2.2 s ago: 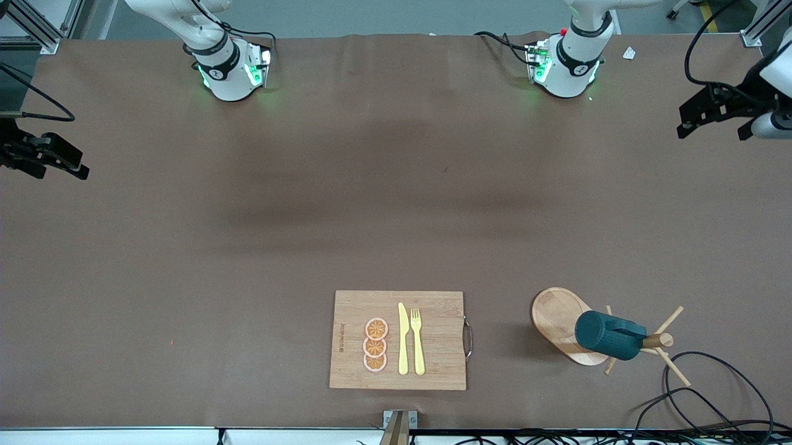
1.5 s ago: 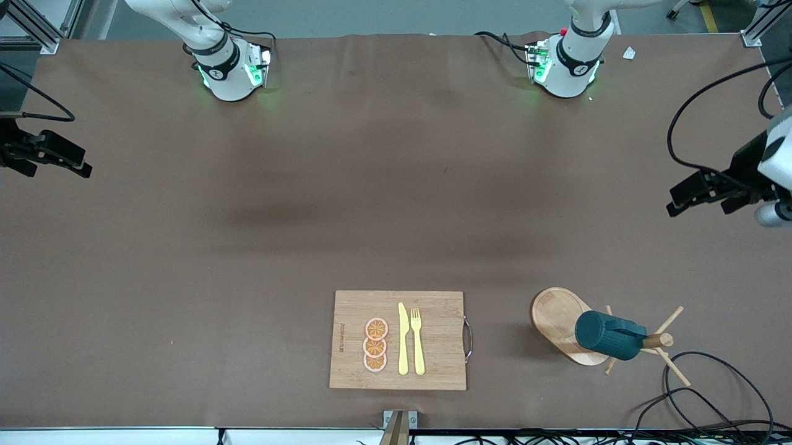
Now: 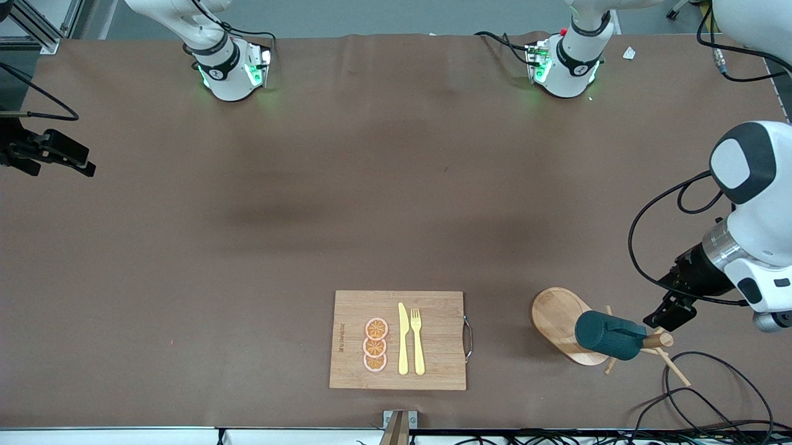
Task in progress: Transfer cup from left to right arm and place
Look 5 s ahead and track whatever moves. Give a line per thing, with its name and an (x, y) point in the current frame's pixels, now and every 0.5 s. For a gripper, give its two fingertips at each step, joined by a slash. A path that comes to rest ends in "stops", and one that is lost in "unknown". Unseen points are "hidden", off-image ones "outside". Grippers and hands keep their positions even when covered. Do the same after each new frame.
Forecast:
dark teal cup: (610, 335) (610, 335) (610, 335) (610, 335) (610, 335) (610, 335) (609, 335) (604, 333) (589, 327) (541, 310) (474, 286)
robot's left gripper: (649, 324)/(661, 288) (641, 341)/(637, 300) (624, 342)/(618, 300) (618, 344)/(612, 303) (613, 351)/(605, 312) (612, 353)/(605, 315) (611, 352)/(604, 318) (612, 354)/(605, 319) (604, 352)/(598, 317) (541, 330)/(546, 297) (459, 298)/(477, 273)

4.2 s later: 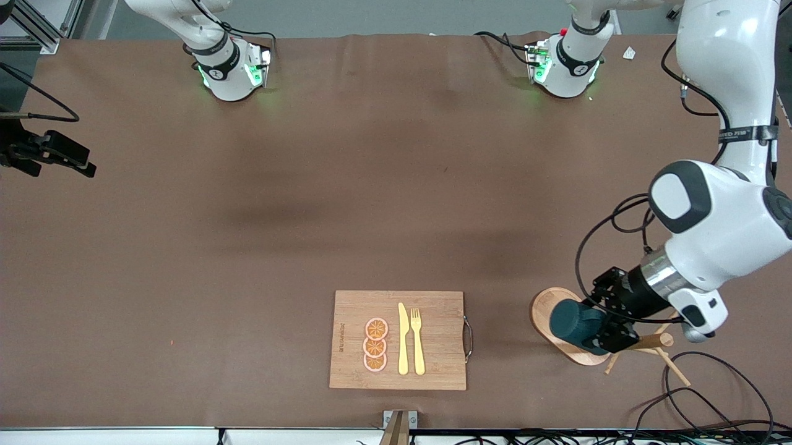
dark teal cup: (583, 325) (511, 300) (449, 275) (405, 247) (382, 223) (373, 211) (367, 203) stops
robot's left gripper: (586, 344)/(583, 309) (501, 315)/(513, 285) (429, 286)/(452, 264) (385, 252)/(412, 237) (363, 226)/(391, 217) (357, 214)/(384, 208) (352, 202)/(382, 197) (352, 183)/(381, 175) (346, 152)/(375, 140) (368, 157)/(396, 136) (448, 235)/(475, 204)
robot's right gripper: (41, 171)/(92, 172) (42, 173)/(93, 174) (43, 173)/(94, 174) (46, 176)/(96, 177) (44, 176)/(95, 178) (43, 176)/(93, 178) (43, 177)/(93, 178) (44, 177)/(94, 179) (44, 177)/(94, 179) (58, 187)/(106, 189) (109, 201)/(154, 201)

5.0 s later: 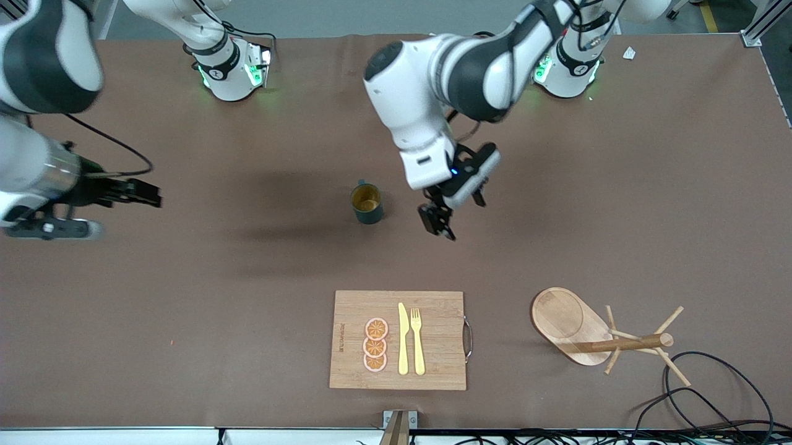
dark teal cup: (366, 203) (366, 203) (366, 203) hidden hidden hidden hidden (208, 281) (179, 286) stops
robot's left gripper: (451, 237)/(479, 206) (505, 276)/(533, 244) (566, 302)/(599, 272) (601, 301)/(640, 277) (624, 281)/(668, 262) (648, 239)/(697, 225) (666, 207)/(716, 199) (667, 164)/(719, 161) (662, 147)/(715, 146) stops
robot's right gripper: (114, 202)/(158, 202) (246, 219)/(284, 226) (326, 207)/(360, 218) (361, 203)/(391, 216) (366, 207)/(379, 213) (367, 216)/(368, 216) (280, 266)/(282, 267) (209, 284)/(211, 285) (186, 287)/(188, 288) (184, 286)/(189, 287) (162, 293)/(191, 296)

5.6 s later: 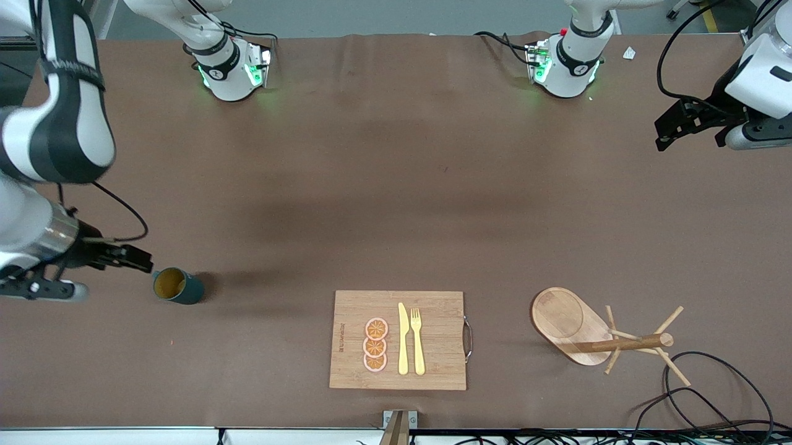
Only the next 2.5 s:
robot's right gripper: (106, 266)/(149, 269) (45, 194)/(97, 197) (23, 166)/(77, 169) (25, 172)/(78, 173) (20, 168)/(74, 168) (12, 167)/(68, 168)

